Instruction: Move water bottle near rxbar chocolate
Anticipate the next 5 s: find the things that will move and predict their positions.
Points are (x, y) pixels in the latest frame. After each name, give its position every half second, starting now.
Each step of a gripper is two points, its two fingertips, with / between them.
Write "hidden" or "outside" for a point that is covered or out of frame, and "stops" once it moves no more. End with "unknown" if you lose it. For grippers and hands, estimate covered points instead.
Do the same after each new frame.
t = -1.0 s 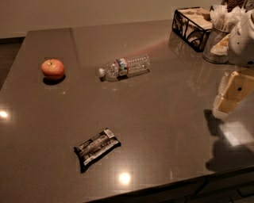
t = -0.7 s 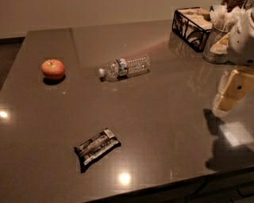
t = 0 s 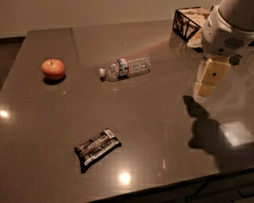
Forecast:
clear plastic water bottle: (125, 67) (125, 67) (125, 67) (125, 67) (125, 67) (125, 67) (124, 69) (129, 73) (136, 79) (138, 93) (139, 107)
robot gripper with yellow fingers: (199, 100)/(189, 44) (177, 89)/(167, 41) (158, 84)/(148, 41) (146, 84)/(135, 46) (136, 84)/(125, 49) (131, 82)/(124, 58) (128, 80)/(125, 63) (134, 83)/(130, 66) (140, 90)/(136, 73) (143, 104)/(138, 85) (144, 119)/(139, 99)

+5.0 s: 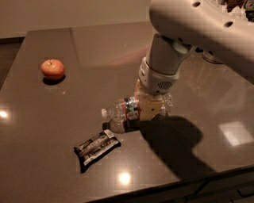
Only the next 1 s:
clear plastic water bottle: (139, 107) (139, 114) (139, 118)
robot gripper with yellow fingers: (144, 119)/(139, 99) (145, 126)/(138, 106) (145, 130)/(138, 109)

